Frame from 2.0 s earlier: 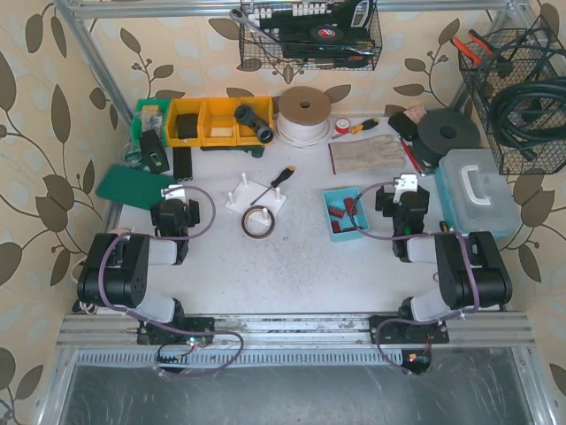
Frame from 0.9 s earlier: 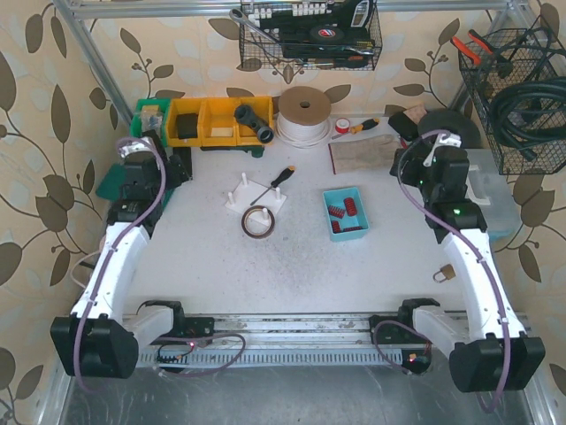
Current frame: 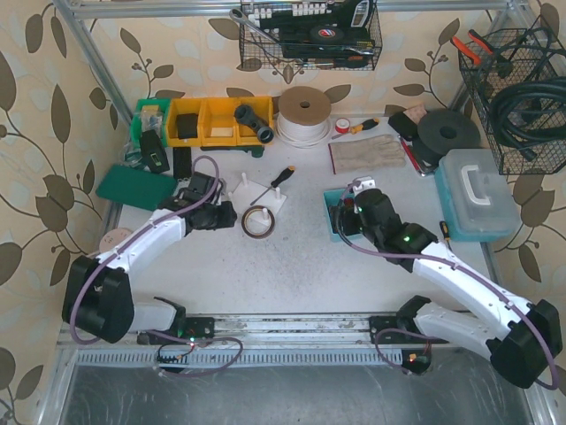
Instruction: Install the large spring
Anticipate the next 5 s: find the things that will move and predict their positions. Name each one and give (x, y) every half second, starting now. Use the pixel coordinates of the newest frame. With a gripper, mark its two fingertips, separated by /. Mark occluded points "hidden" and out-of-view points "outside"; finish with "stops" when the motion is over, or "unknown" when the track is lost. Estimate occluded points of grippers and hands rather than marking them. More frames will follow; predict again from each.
brown tape roll: (258, 221) (258, 221) (258, 221) (260, 222) (260, 221) (260, 211) (244, 194) (225, 206) (208, 219) (191, 232) (189, 236)
robot's left gripper: (224, 218)/(236, 217) (233, 226)/(244, 225) (238, 223)/(250, 222) (243, 224)/(250, 223) (245, 222)/(249, 222) (245, 211)/(249, 211) (226, 196)/(230, 195) (178, 220)/(181, 217) (175, 233)/(179, 231) (165, 232)/(182, 221) (208, 181)/(230, 179)
robot's right gripper: (331, 209)/(365, 202) (330, 209)/(363, 202) (328, 208)/(361, 200) (328, 208)/(361, 200) (329, 209)/(361, 200) (324, 211)/(356, 202) (324, 211)/(355, 201) (322, 212)/(353, 202) (323, 212)/(354, 202) (324, 211)/(356, 202) (322, 192)/(357, 187)

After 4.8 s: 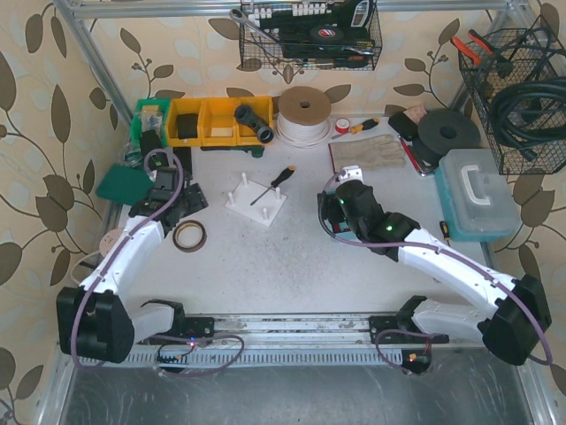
black and orange screwdriver: (275, 183) (275, 183) (275, 183) (275, 183) (274, 182) (270, 177) (265, 164) (236, 169) (198, 184) stops
robot's left gripper: (178, 206)/(201, 195) (244, 174)/(258, 179) (260, 169)/(272, 176) (270, 175)/(281, 182) (274, 179)/(282, 184) (276, 179)/(281, 183) (276, 158)/(281, 161) (247, 157)/(253, 161) (199, 175)/(206, 177) (205, 179)/(210, 182) (197, 174)/(209, 181)
robot's right gripper: (319, 196)/(352, 191) (333, 207)/(367, 204) (340, 205)/(374, 203) (339, 205)/(373, 203) (340, 205)/(373, 203) (341, 204)/(374, 203) (341, 204)/(374, 202) (340, 202)/(373, 200) (337, 203)/(370, 201) stops

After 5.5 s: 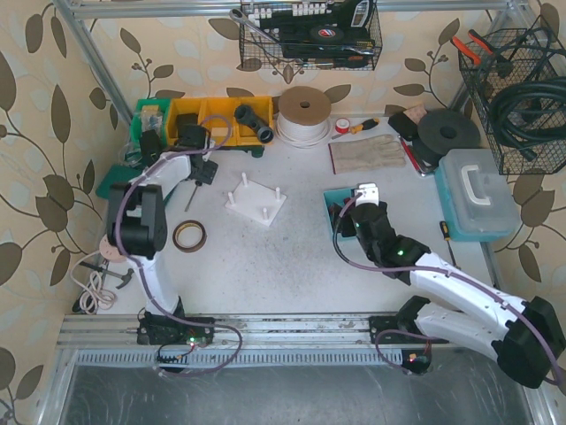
robot's left gripper: (187, 167)/(209, 175) (194, 162)/(220, 160) (238, 197)/(260, 203) (236, 199)/(258, 207) (231, 197)/(254, 205) (231, 196)/(254, 205) (231, 196)/(254, 205) (231, 197)/(254, 206) (230, 197)/(254, 206) (243, 200)/(265, 211) (234, 196)/(259, 204)
robot's right gripper: (334, 205)/(367, 202) (341, 201)/(369, 199) (345, 189)/(368, 183) (342, 200)/(355, 191) (334, 207)/(347, 195) (334, 212)/(344, 203) (333, 216)/(343, 206) (334, 212)/(340, 206) (334, 208)/(340, 203) (336, 190)/(343, 185) (370, 177)/(379, 174)

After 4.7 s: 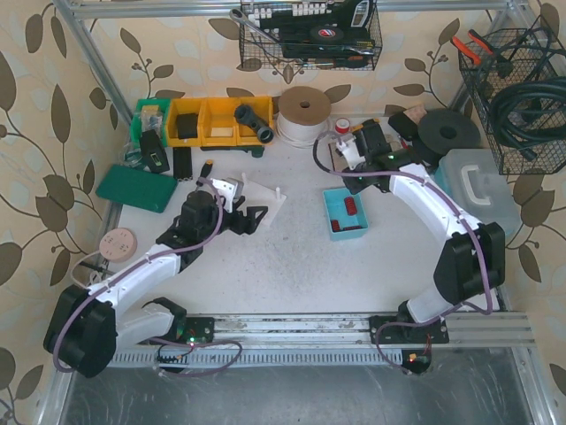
large red spring: hidden hidden (353, 169) (314, 189) (288, 208) (282, 210) (280, 209) (280, 206) hidden hidden (241, 173)
robot's left gripper: (244, 199)/(266, 208) (223, 200)/(252, 204) (229, 199)/(250, 203) (247, 192)/(260, 194) (271, 197)/(282, 201) (278, 207)/(288, 210) (284, 208)/(288, 210) (278, 202)/(284, 203) (245, 187)/(254, 189) (223, 168)/(231, 168) (238, 170)/(246, 171)
robot's right gripper: (347, 180)/(356, 175) (377, 180)/(386, 177) (361, 176)/(370, 173) (311, 197)/(317, 189) (284, 216)/(289, 206) (282, 215)/(287, 205) (282, 216)/(286, 207) (282, 220)/(296, 196) (296, 210)/(325, 185) (312, 211)/(345, 194) (317, 208)/(350, 193)

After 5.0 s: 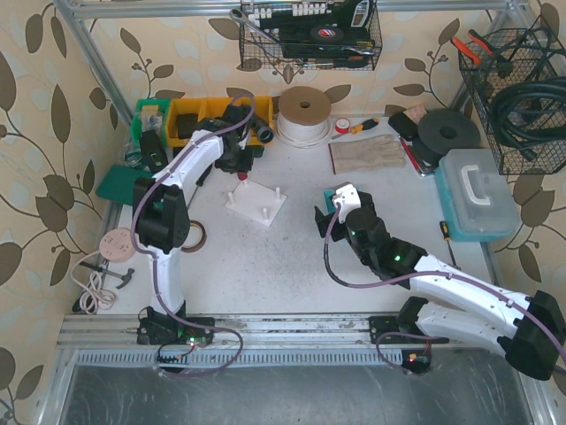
robot's left gripper: (239, 170)/(247, 171) (241, 168)/(249, 169) (241, 175)/(249, 175) (237, 176)/(253, 178) (226, 160)/(251, 161) (240, 197)/(264, 201) (231, 193)/(257, 199) (227, 189)/(253, 195) (226, 189)/(252, 195) stops
robot's right gripper: (317, 208)/(350, 193) (317, 208)/(351, 193) (316, 208)/(350, 193) (317, 209)/(350, 193) (335, 199)/(367, 191) (347, 199)/(362, 196) (343, 197)/(353, 195) (344, 205)/(353, 203) (340, 205)/(351, 203) (340, 208)/(350, 206) (339, 203)/(348, 200)

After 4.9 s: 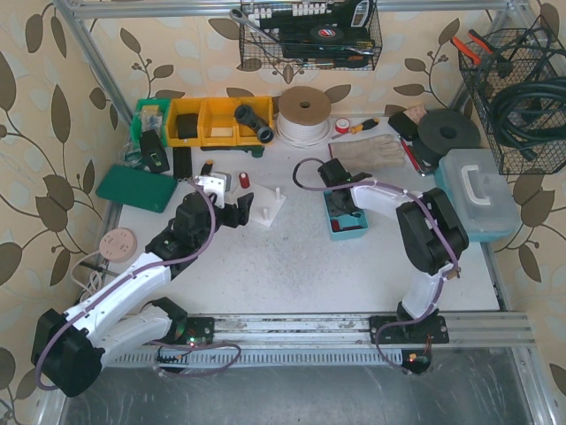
large red spring: hidden hidden (320, 198) (302, 213) (285, 225) (284, 223) (284, 223) (261, 206) hidden (228, 189) (229, 193)
robot's left gripper: (224, 188)/(252, 195) (220, 191)/(246, 196) (244, 193)/(262, 197) (268, 202)/(280, 207) (281, 214)/(292, 219) (285, 218)/(292, 222) (285, 219)/(290, 221) (259, 202)/(267, 204) (220, 185)/(230, 186) (224, 186)/(233, 187) (225, 189)/(234, 189)
robot's right gripper: (339, 207)/(348, 204) (340, 189)/(349, 186) (315, 207)/(323, 200) (289, 224)/(295, 214) (285, 228)/(290, 218) (284, 229)/(290, 219) (282, 233)/(294, 212) (289, 222)/(316, 195) (319, 199)/(354, 186) (323, 199)/(358, 188) (324, 200)/(359, 189)

